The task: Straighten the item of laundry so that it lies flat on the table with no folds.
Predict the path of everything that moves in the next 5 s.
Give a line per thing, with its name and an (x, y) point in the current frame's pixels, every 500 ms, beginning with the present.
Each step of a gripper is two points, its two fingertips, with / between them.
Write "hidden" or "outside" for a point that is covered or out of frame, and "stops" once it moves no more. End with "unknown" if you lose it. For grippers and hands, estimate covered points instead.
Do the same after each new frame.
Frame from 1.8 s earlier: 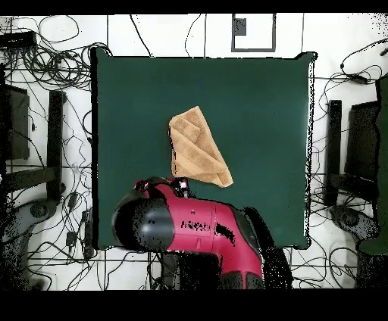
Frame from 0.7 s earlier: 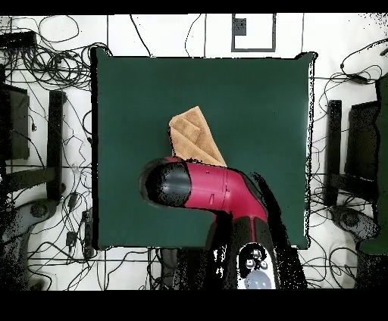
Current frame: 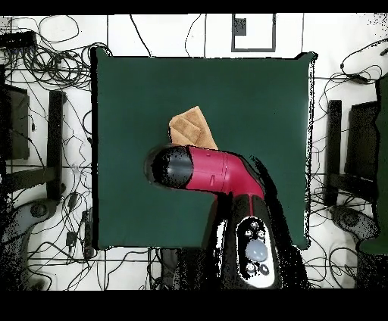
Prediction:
gripper: (177, 154)/(191, 154) (179, 143)/(192, 143) (183, 137)/(196, 137) (190, 136)/(203, 137) (192, 132)/(205, 132) (184, 128)/(197, 129) (178, 127)/(190, 128) (172, 122)/(184, 124) (168, 120)/(181, 121) (173, 120)/(185, 121) (180, 125)/(192, 126)

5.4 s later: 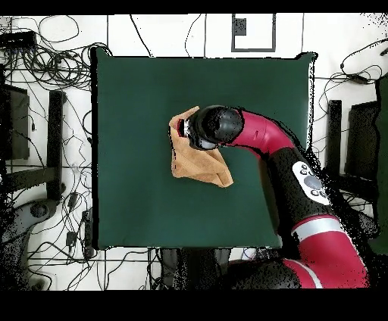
gripper: (182, 128)/(194, 128) (185, 133)/(196, 134) (180, 132)/(191, 133) (179, 129)/(191, 130) (182, 128)/(193, 129) (194, 133)/(205, 135) (198, 140)/(208, 141) (192, 139)/(202, 139) (188, 135)/(199, 135) (194, 136)/(204, 136) (198, 136)/(209, 136)

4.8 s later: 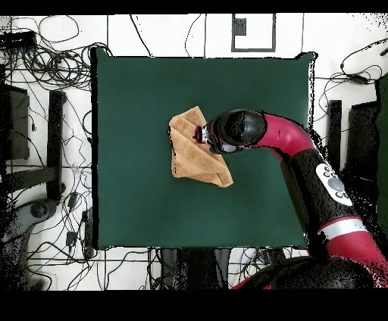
gripper: (197, 137)/(208, 137) (200, 137)/(211, 137) (200, 139)/(211, 139) (200, 140)/(211, 140) (202, 143)/(213, 142) (200, 146)/(211, 145) (200, 149)/(210, 148) (200, 150)/(210, 149) (201, 150)/(212, 149) (198, 158)/(209, 157) (196, 164)/(206, 163)

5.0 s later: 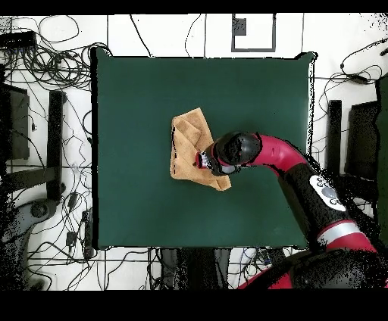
tan towel: (196, 152) (196, 152) (196, 152) (196, 152) (195, 152) (194, 152) (190, 151) (186, 150) stops
gripper: (196, 164)/(206, 163) (196, 164)/(206, 163) (196, 164)/(206, 163) (200, 163)/(200, 163) (199, 163)/(199, 163) (196, 163)/(197, 163) (190, 163)/(190, 163) (187, 161)/(188, 161) (185, 159)/(185, 159) stops

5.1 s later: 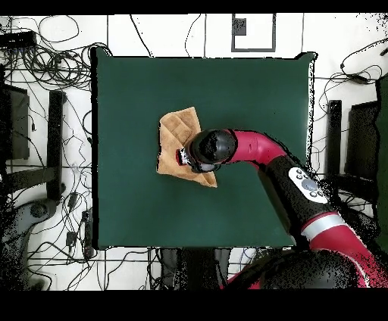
tan towel: (184, 148) (183, 147) (182, 145) stops
gripper: (184, 158)/(185, 158) (183, 155)/(183, 155) (179, 154)/(179, 154) (177, 152)/(178, 152) (176, 152)/(176, 152) (173, 152)/(173, 152) (173, 150)/(173, 150) (174, 152)/(174, 152) (177, 151)/(178, 151) stops

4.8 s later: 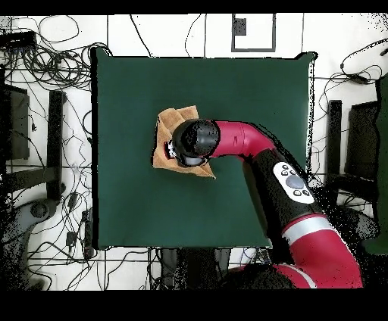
gripper: (177, 151)/(177, 151) (178, 151)/(178, 151) (179, 152)/(179, 152) (179, 149)/(179, 149) (181, 144)/(181, 144) (184, 140)/(185, 140) (186, 136)/(198, 133) (183, 135)/(195, 132) (183, 128)/(195, 126) (202, 126)/(215, 126) (201, 126)/(214, 126)

